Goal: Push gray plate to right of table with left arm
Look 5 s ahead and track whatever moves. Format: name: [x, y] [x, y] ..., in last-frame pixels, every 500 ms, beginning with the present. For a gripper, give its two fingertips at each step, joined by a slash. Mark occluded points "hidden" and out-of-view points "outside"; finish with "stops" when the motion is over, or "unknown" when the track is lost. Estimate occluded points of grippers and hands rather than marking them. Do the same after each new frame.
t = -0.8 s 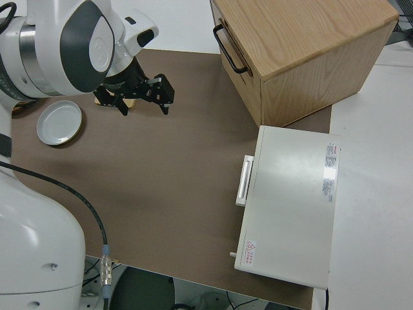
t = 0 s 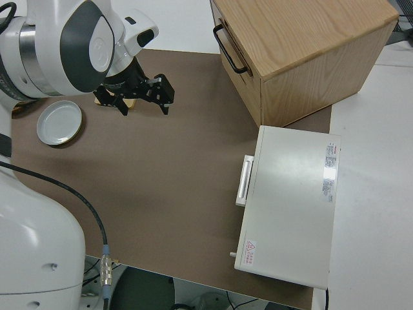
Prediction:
left gripper: outside outside outside [13, 112]/[33, 108] [18, 115]/[36, 112] [27, 120]/[42, 118] [35, 124]/[45, 123] [41, 126]/[44, 125] stops

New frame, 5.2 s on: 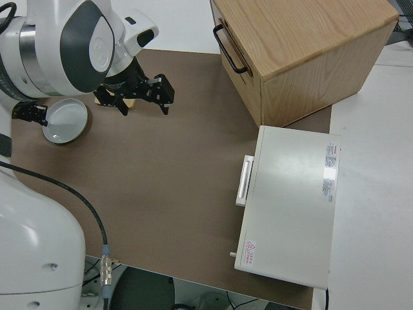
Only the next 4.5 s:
gray plate: [65, 121] [85, 127] [101, 138] [117, 148] [123, 152] [128, 156] stops
left gripper: [45, 126]/[47, 125] [64, 134]/[66, 133] [79, 146]/[81, 144] [93, 157]/[95, 155] [96, 162]/[102, 160] [99, 166]/[109, 164] [84, 161]/[110, 156] outside outside outside

